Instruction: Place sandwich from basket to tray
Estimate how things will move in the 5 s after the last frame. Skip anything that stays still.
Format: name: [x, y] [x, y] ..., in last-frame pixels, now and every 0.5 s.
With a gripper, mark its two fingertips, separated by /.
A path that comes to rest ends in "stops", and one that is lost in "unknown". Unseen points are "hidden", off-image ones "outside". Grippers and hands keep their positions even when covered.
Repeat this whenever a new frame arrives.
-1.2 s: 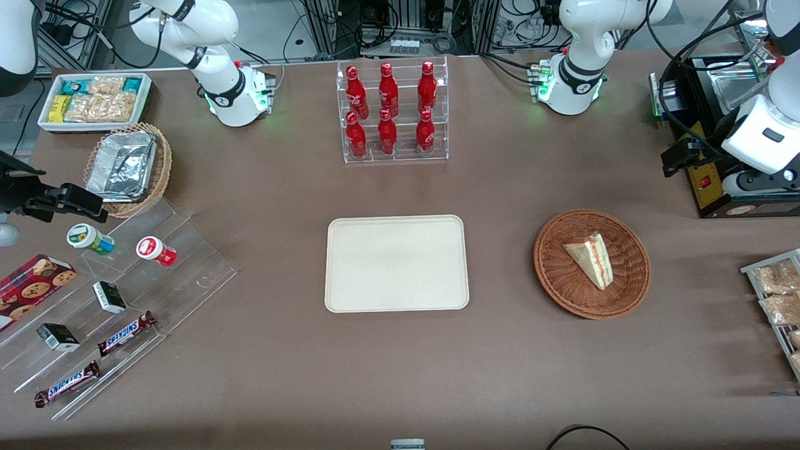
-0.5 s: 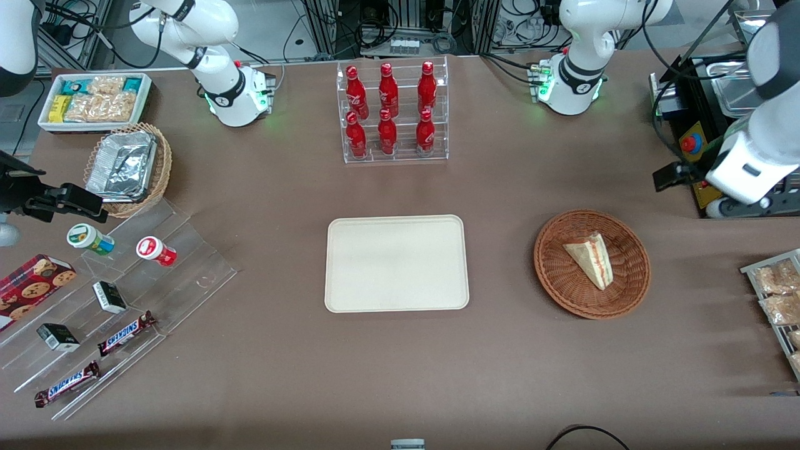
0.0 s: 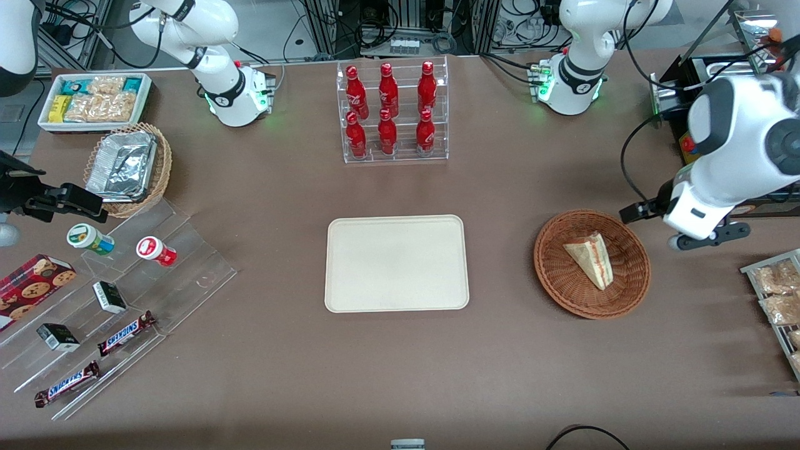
triangular sandwich: [591, 259] [591, 259] [591, 259] [591, 259] [590, 260] [570, 258] [550, 257] [496, 252] [449, 253] [430, 257] [428, 257]
gripper: [625, 220]/[664, 210] [603, 245]/[635, 230] [586, 254]/[616, 239] [581, 256]/[605, 243] [587, 252]/[596, 247] [593, 249]/[598, 247] [557, 242]/[563, 240] [493, 229]/[499, 229] [450, 236]/[455, 236] [429, 243]/[434, 243] [428, 245]/[434, 246]

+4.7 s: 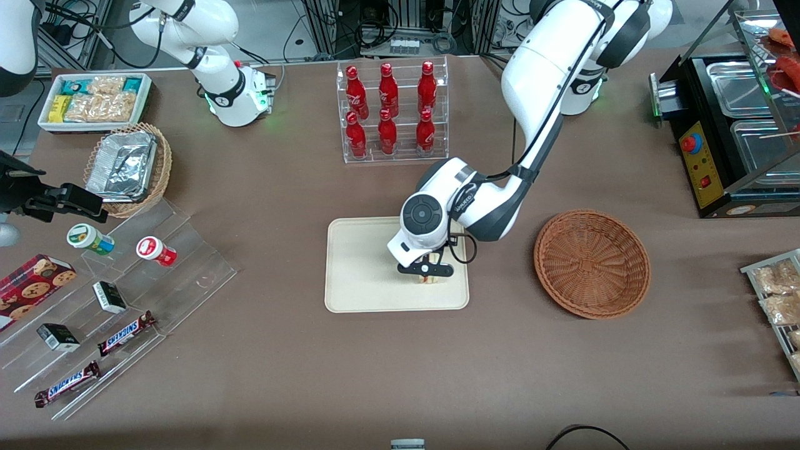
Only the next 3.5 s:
gripper: [429, 243]/[434, 244] [425, 246]/[436, 247] [408, 243]/[441, 245] [412, 248]/[447, 250] [450, 265]/[489, 263] [541, 261]/[585, 259] [616, 237]/[664, 236] [649, 198]/[701, 197]

